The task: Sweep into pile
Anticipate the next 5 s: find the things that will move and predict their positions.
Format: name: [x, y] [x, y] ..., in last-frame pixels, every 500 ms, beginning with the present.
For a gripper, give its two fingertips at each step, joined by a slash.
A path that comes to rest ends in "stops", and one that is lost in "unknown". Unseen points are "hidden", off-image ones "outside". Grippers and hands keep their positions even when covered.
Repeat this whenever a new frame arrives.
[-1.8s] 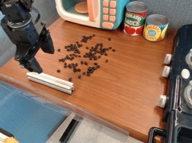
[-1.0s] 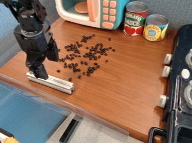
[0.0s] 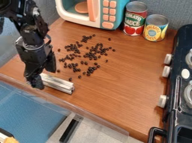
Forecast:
silver aluminum bar: [50, 83] [50, 83] [51, 83] [50, 82] [53, 75] [57, 66] [60, 58] [72, 53] [84, 49] [85, 40] [83, 29]
dark coffee beans: [85, 56] [85, 56] [85, 56] [85, 56] [85, 56] [85, 55] [86, 53] [88, 52] [91, 51] stops
black robot gripper: [41, 89]/[53, 72] [42, 89]/[52, 75] [44, 87]/[50, 77] [45, 86]/[49, 78] [48, 80]/[52, 71] [52, 71]/[55, 63] [56, 63]/[58, 56] [67, 58]/[70, 50] [79, 53]/[82, 46] [80, 45]/[82, 38] [77, 35]/[80, 27]

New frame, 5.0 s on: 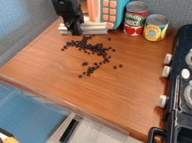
silver aluminum bar: [83, 29] [79, 42] [82, 64] [85, 79] [88, 71] [91, 62] [93, 56] [93, 53] [86, 56] [80, 44] [96, 67]
dark coffee beans: [91, 51] [91, 51] [91, 51] [91, 51] [91, 50] [91, 48] [91, 47] [91, 46] stops
black robot gripper: [77, 35]/[80, 27] [71, 49]/[74, 40] [76, 71]/[77, 62] [81, 86]/[80, 77] [84, 77]/[84, 69] [88, 69]/[87, 60] [89, 62]/[89, 54] [89, 59]/[89, 51] [82, 62]/[81, 54] [75, 51]/[74, 43] [89, 73]/[92, 63]

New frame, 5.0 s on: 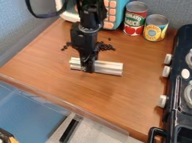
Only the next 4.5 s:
silver aluminum bar: [96, 67] [94, 72] [93, 76] [104, 70] [106, 67] [102, 62] [91, 53] [80, 48] [80, 49] [68, 54]
dark coffee beans: [90, 45] [90, 45] [90, 45] [90, 45] [90, 45] [90, 45] [89, 44] [87, 42] stops
black robot gripper: [89, 73]/[92, 63] [88, 78]/[90, 69] [87, 82]/[89, 73] [100, 77]/[100, 68] [104, 74]/[102, 66] [100, 68]/[97, 61] [89, 59]/[86, 52] [77, 55]/[75, 47] [75, 55]/[74, 47] [62, 59]/[64, 51]

